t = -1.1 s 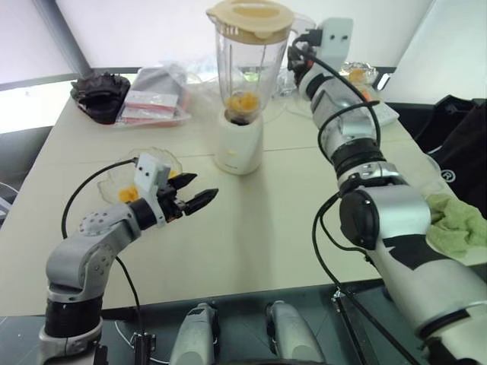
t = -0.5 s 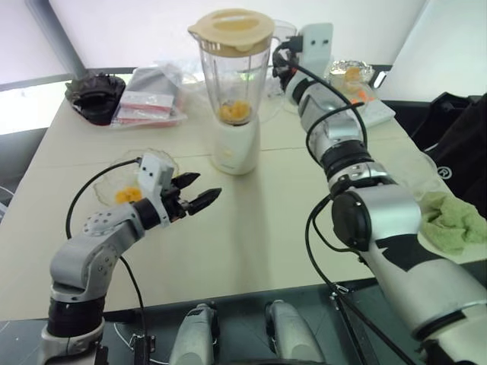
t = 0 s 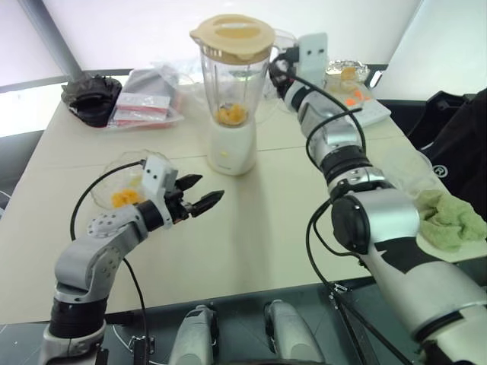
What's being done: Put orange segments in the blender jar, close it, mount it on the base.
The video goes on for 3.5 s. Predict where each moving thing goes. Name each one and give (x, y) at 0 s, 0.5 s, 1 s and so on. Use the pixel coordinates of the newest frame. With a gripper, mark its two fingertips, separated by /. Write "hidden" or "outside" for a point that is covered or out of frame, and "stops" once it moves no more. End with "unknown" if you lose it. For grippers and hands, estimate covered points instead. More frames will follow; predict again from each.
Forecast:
left gripper: (202, 176)/(224, 192) (209, 176)/(231, 192) (214, 175)/(234, 191) (217, 174)/(237, 190) (218, 172)/(238, 188) (218, 173)/(238, 189) (199, 163)/(220, 178) (186, 156)/(208, 170)
right gripper: (270, 65)/(298, 58) (265, 84)/(302, 74) (266, 93)/(305, 82) (263, 95)/(302, 84) (256, 97)/(294, 85) (254, 92)/(293, 81) (272, 128)/(304, 111) (280, 148)/(307, 128)

